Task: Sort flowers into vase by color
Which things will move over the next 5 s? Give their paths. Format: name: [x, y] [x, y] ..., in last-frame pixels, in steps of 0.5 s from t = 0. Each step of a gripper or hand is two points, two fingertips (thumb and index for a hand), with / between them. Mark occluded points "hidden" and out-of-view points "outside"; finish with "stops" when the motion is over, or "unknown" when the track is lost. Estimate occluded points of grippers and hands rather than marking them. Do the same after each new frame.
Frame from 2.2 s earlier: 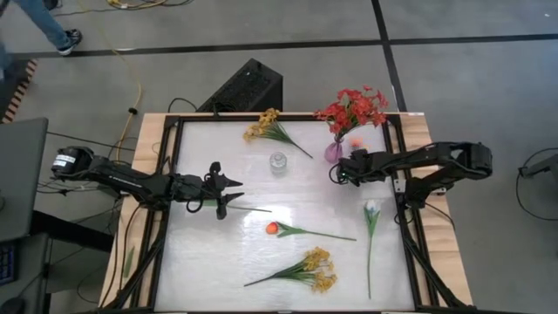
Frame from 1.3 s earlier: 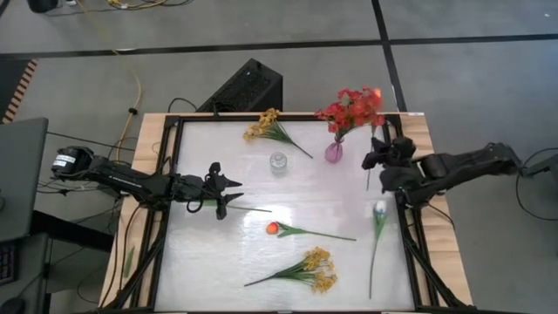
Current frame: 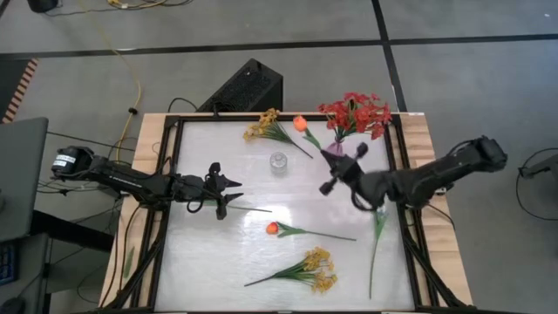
orange tulip: [317, 146] [327, 120] [329, 117] [330, 113] [332, 110] [335, 107] [341, 106] [346, 106] [341, 111] [314, 126] [309, 140]
red flower bouquet: [355, 117] [355, 117] [354, 117] [354, 116] [358, 117] [371, 119] [380, 124] [390, 129] stops
pink glass vase: [334, 152] [334, 152] [334, 152] [334, 152] [337, 152] [346, 153] [353, 156] [360, 160] stops
robot's right gripper: [323, 150]/[323, 150] [326, 124]/[327, 124] [333, 112]/[333, 112] [330, 110]/[330, 110] [329, 113]/[329, 113] [334, 112]/[334, 112] [344, 112]/[344, 112] [351, 115]/[351, 115] [353, 117]/[355, 116] [353, 126]/[355, 125] [336, 155]/[338, 154]

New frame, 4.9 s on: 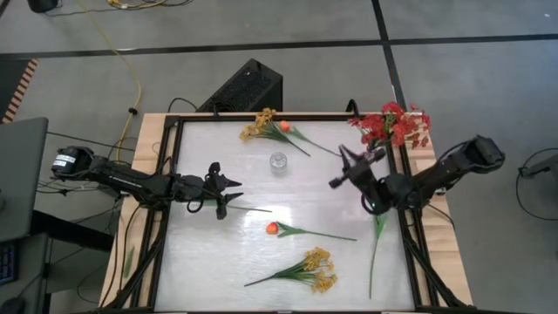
red flower bouquet: [390, 128] [390, 128] [390, 128] [390, 128] [386, 128] [383, 125] [370, 115] [364, 115] stops
pink glass vase: [364, 160] [364, 160] [364, 160] [364, 160] [366, 160] [366, 158] [364, 148] [353, 148] [349, 148] stops
robot's right gripper: [340, 146]/[342, 144] [315, 201]/[316, 199] [368, 191]/[370, 190] [376, 169]/[377, 168] [355, 158]/[356, 158] [372, 165]/[372, 164] [369, 144]/[370, 143] [354, 157]/[354, 156] [317, 179]/[317, 179] [294, 114]/[294, 113] [337, 40]/[338, 40]

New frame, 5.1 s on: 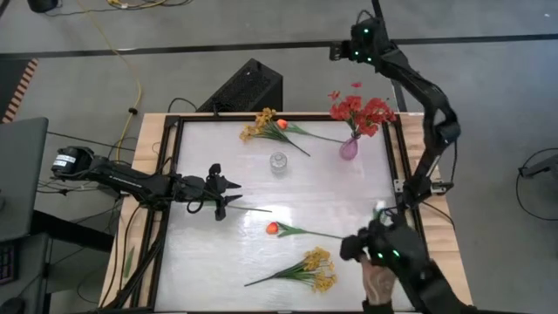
orange tulip: [309, 133] [309, 133] [309, 133] [309, 133] [309, 133] [309, 133] [311, 84] [357, 60] [400, 51] [388, 64] [375, 79]
human hand: [362, 256]/[377, 247] [345, 275]/[359, 265] [338, 295]/[351, 283] outside outside outside outside outside outside outside outside
robot's right gripper: [335, 46]/[335, 46] [319, 90]/[319, 90] [315, 122]/[318, 118] [312, 135]/[315, 129] [313, 139]/[316, 133] [315, 137]/[315, 137] [313, 100]/[313, 100] [347, 48]/[347, 48] [388, 70]/[388, 70] [377, 80]/[377, 80] [368, 94]/[368, 94]

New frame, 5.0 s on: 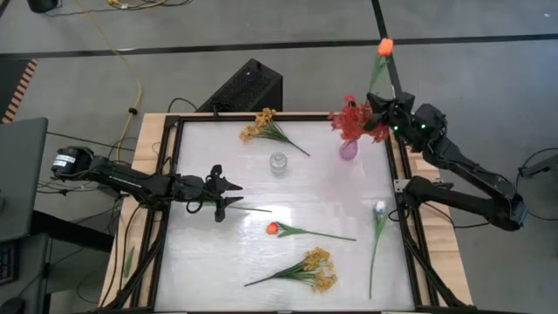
orange tulip: [375, 79] [364, 92] [364, 98] [368, 101] [367, 100] [350, 120] [322, 185] [319, 212] stops
red flower bouquet: [358, 121] [357, 117] [358, 120] [354, 133] [346, 149] [345, 148] [345, 148] [345, 148] [345, 148] [345, 149] [336, 153]
pink glass vase: [349, 149] [349, 149] [351, 150] [365, 166] [381, 188] [380, 190] stops
robot's right gripper: [368, 94]/[368, 94] [360, 102]/[360, 102] [359, 110]/[359, 110] [361, 114]/[361, 114] [367, 112]/[367, 112] [351, 124]/[351, 124] [325, 194]/[325, 194] [329, 209]/[331, 207] [356, 177]/[366, 171] [363, 182]/[373, 174] [365, 179]/[368, 175]

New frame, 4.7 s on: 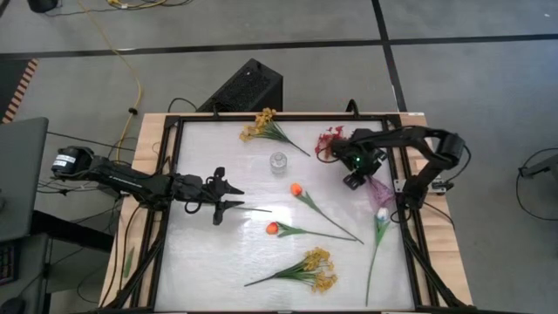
orange tulip: [320, 211] [320, 211] [320, 211] [320, 211] [320, 211] [320, 211] [320, 211] [320, 211] [320, 211] [320, 211] [335, 182]
red flower bouquet: [345, 149] [330, 156] [338, 139] [346, 123] [342, 120] stops
pink glass vase: [380, 191] [373, 189] [356, 173] [340, 156] [337, 153] stops
robot's right gripper: [365, 184]/[373, 175] [356, 179]/[360, 175] [332, 147]/[337, 144] [334, 143]/[338, 139] [335, 141]/[340, 138] [330, 145]/[342, 137] [332, 153]/[346, 141] [332, 193]/[341, 180] [319, 220]/[329, 204] [326, 220]/[327, 218] [331, 187]/[331, 187]

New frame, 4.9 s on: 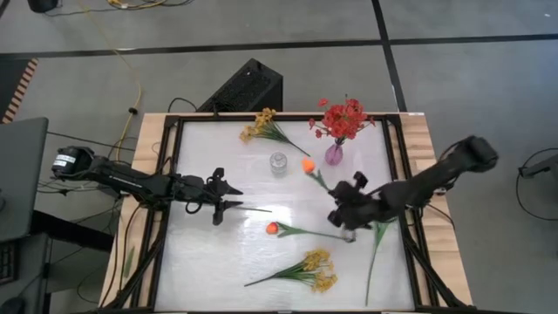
orange tulip: [329, 190] [358, 149] [382, 123] [379, 119] [368, 120] [358, 117] [352, 116] [353, 115] [357, 113] [344, 119] [339, 128]
red flower bouquet: [342, 121] [342, 121] [342, 121] [342, 121] [330, 116] stops
robot's right gripper: [329, 193]/[329, 193] [352, 156]/[352, 156] [369, 129]/[369, 129] [368, 123]/[368, 123] [363, 122]/[363, 122] [352, 120]/[352, 120] [346, 118]/[346, 118] [348, 117]/[348, 117] [350, 115]/[350, 115] [341, 122]/[341, 122] [332, 128]/[333, 128]

